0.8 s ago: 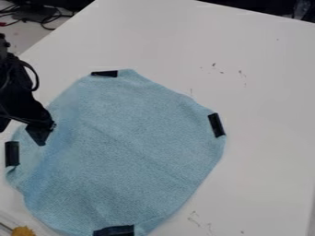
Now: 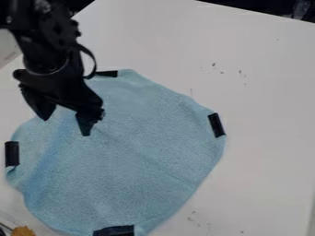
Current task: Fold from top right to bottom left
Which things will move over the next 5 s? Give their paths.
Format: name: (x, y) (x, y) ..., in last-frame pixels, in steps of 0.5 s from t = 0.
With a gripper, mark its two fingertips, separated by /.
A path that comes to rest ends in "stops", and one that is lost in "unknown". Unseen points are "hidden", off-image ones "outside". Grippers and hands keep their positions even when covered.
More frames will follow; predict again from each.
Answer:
light blue cloth with black tape: (113, 154) (113, 154) (113, 154) (113, 154) (113, 154) (114, 154) (114, 154) (115, 154) (105, 155) (92, 156) (86, 157)
black robot gripper: (45, 120)/(86, 135) (118, 116)/(155, 131) (176, 116)/(209, 131) (190, 115)/(225, 129) (200, 116)/(232, 128) (201, 121)/(224, 129) (205, 124)/(217, 129) (200, 113)/(207, 115) (156, 104)/(161, 105) (99, 109)/(112, 110) (67, 111)/(92, 113)

